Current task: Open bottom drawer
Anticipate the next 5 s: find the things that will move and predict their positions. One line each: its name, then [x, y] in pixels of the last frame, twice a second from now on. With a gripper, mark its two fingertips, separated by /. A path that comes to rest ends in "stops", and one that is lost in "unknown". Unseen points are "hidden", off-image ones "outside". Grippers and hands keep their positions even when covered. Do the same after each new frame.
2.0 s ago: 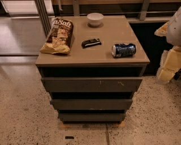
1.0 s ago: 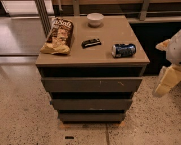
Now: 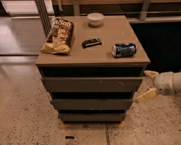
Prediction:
robot gripper: [145, 72]/[135, 101] [139, 79]/[132, 97] [136, 83]/[133, 91] [133, 88]/[132, 90] [128, 95]/[127, 97] [123, 102]/[122, 104] [121, 105]/[120, 106] [121, 111]/[120, 113] [119, 119]/[119, 121] [117, 121]/[117, 123] [118, 122]/[117, 123]

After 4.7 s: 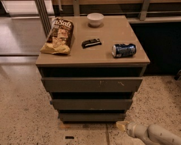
robot gripper: [117, 122]/[116, 124] [118, 122]/[117, 123] [114, 116]/[114, 117] [115, 116]/[114, 118] [114, 115]/[113, 117] [112, 113]/[111, 115] [109, 112]/[109, 113] stops

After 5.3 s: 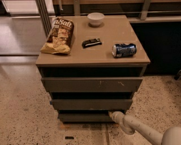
gray drawer: [92, 117] [92, 118] [92, 119] [92, 122] [92, 125] stops
robot gripper: [109, 111]/[109, 112] [110, 112]/[109, 113] [110, 114]/[109, 116] [114, 118]/[114, 120] [114, 121]/[114, 122] [113, 123]/[113, 125] [113, 127]/[113, 129] [112, 129]/[111, 130] [111, 128]/[111, 130] [110, 123]/[110, 125] [107, 120]/[107, 122]

